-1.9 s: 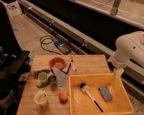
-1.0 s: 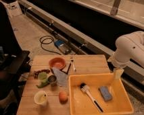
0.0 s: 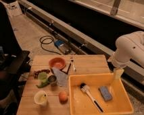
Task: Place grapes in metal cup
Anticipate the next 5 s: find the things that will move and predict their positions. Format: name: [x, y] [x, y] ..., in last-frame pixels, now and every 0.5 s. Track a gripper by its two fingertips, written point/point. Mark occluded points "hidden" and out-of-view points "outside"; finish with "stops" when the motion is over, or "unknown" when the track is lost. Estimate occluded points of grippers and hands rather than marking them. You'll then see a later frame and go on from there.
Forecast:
robot's right gripper: [115, 79]/[108, 63] [114, 77]/[107, 61] [96, 75]/[85, 59] [92, 76]/[81, 60] [89, 73]/[77, 58] [73, 73]/[60, 59] [53, 75]/[38, 62] [50, 75]/[34, 63] [49, 74]/[35, 62] [50, 73]/[38, 61] [50, 73]/[38, 61]

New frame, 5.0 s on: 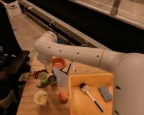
robot's right gripper: [50, 73]/[38, 61] [49, 69]/[38, 57] [47, 67]/[37, 56] [44, 66]/[34, 55] [44, 66]/[35, 55] [44, 65]/[33, 55] [44, 66]/[33, 56] [45, 70]/[35, 59] [44, 73]/[35, 62] [44, 74]/[36, 63] [45, 75]/[37, 65]

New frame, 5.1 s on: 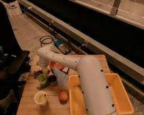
bunch of red grapes: [41, 73] [41, 73] [40, 70] [39, 66] [41, 62] [46, 65] [47, 68] [47, 70] [47, 74] [49, 76] [50, 78]
robot's right gripper: [45, 76]/[37, 66] [43, 76]/[39, 70] [41, 73]/[41, 72] [40, 66]/[40, 66] [44, 60]/[43, 60] [49, 63]/[48, 62] [49, 67]/[49, 66] [49, 67]/[49, 66] [50, 72]/[50, 71] [52, 75]/[51, 73] [54, 80]/[50, 71]

